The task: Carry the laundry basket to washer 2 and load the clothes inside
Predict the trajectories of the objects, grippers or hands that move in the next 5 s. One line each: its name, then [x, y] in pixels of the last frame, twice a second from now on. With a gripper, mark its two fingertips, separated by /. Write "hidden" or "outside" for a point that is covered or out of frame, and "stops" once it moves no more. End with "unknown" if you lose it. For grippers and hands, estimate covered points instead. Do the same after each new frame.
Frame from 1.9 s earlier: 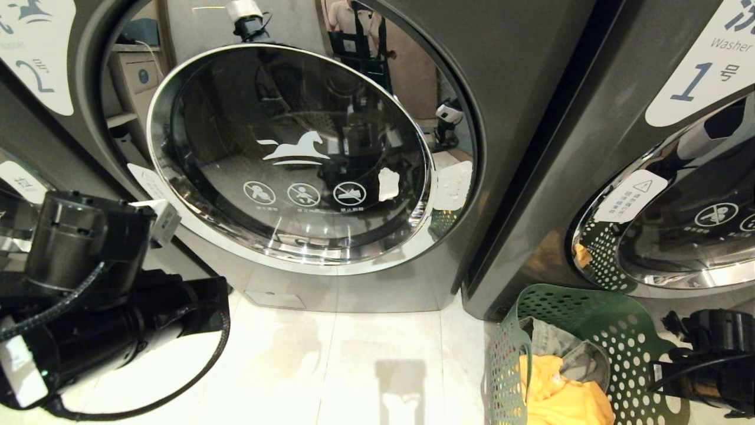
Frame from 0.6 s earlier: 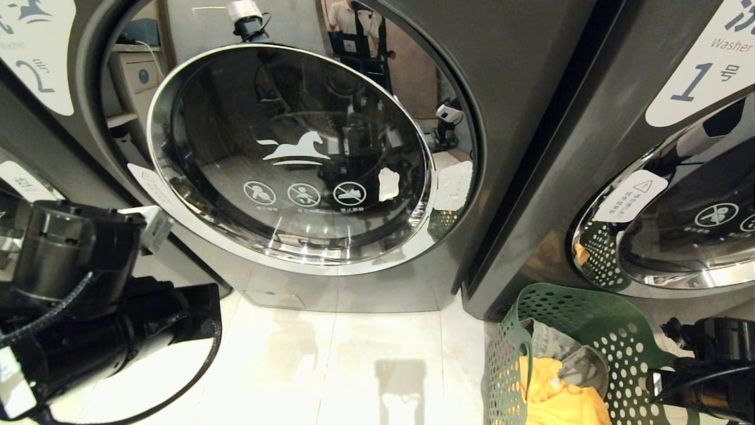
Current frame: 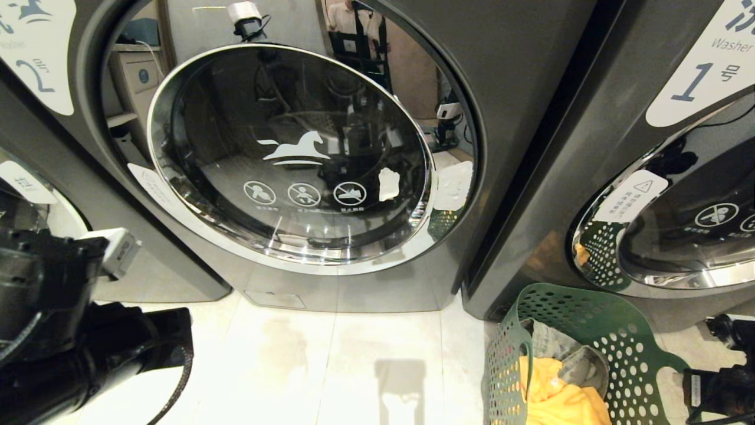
round washer door with chrome rim: [290, 135] [290, 135] [290, 135] [290, 135] [290, 135] [290, 135] [290, 135] [290, 135] [297, 124] [296, 113] [281, 113]
robot's left gripper: [186, 318]/[189, 318] [86, 357]/[89, 356] outside outside stops
robot's right gripper: [681, 376]/[720, 382] [740, 368]/[744, 368] outside outside outside outside outside stops

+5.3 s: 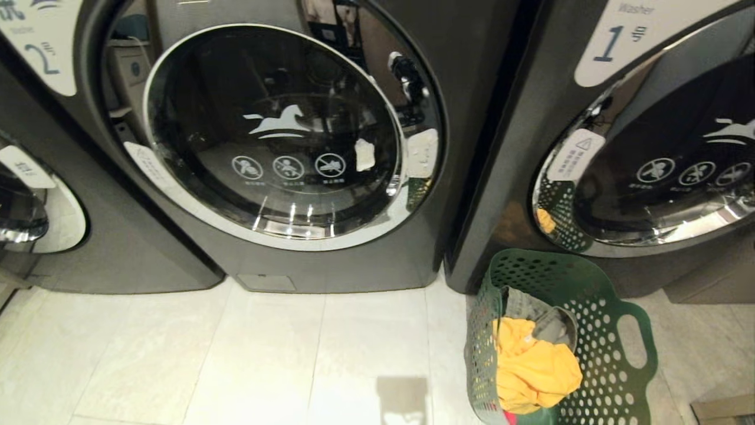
round washer door with chrome rim: [272, 113] [183, 142] [106, 168] [105, 168] [83, 171] [60, 183] [49, 198] [46, 213] [45, 221] stops
robot's left gripper: outside outside outside outside outside outside outside outside outside outside outside/[47, 334]

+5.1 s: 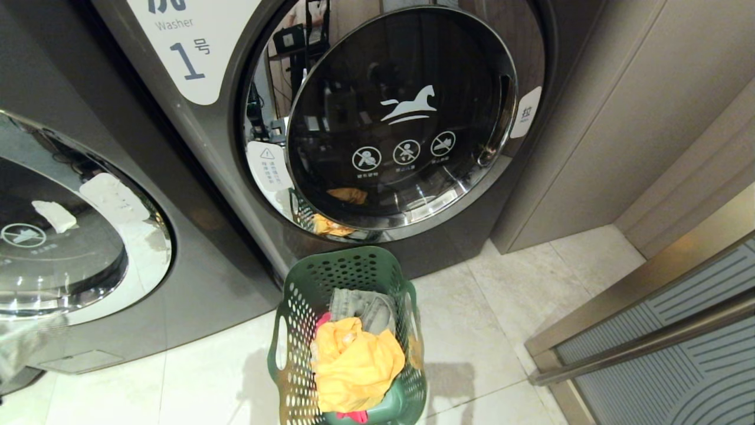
robot's left gripper: [5, 330]/[68, 314] [54, 293]/[111, 272] [54, 255]/[99, 249] [62, 240]/[105, 241] [83, 231]/[122, 235] [82, 214]/[123, 222] [84, 212]/[124, 221] [99, 213]/[138, 223] [105, 213]/[143, 222] [111, 207]/[144, 216] [113, 211]/[144, 221]

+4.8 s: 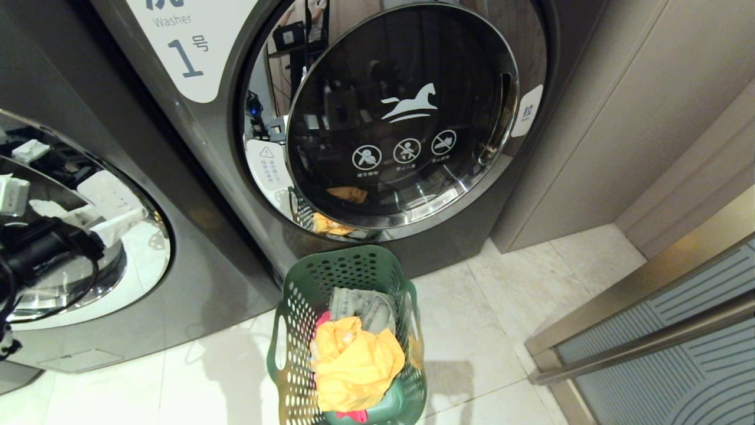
round washer door with chrome rim: [45, 221] [45, 221] [45, 221] [45, 221] [45, 221] [45, 221] [45, 221] [44, 230] [42, 236] [41, 238] [37, 264]
robot's left gripper: [114, 208]/[145, 218] [116, 213]/[145, 224] [117, 209]/[147, 221] [124, 208]/[154, 220] [126, 210]/[155, 222] [130, 214]/[156, 228] [133, 218]/[158, 235] [137, 224]/[160, 242] [127, 231]/[149, 248] [57, 238]/[88, 252] outside/[21, 258]

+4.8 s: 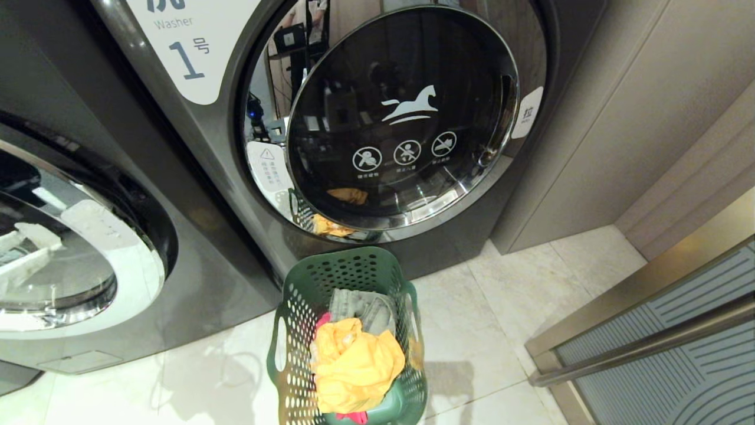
round washer door with chrome rim: [40, 241] [33, 294] [37, 282] [30, 312] [17, 352] hidden hidden hidden hidden hidden hidden
robot's left gripper: [22, 245]/[54, 261] outside outside outside outside outside stops

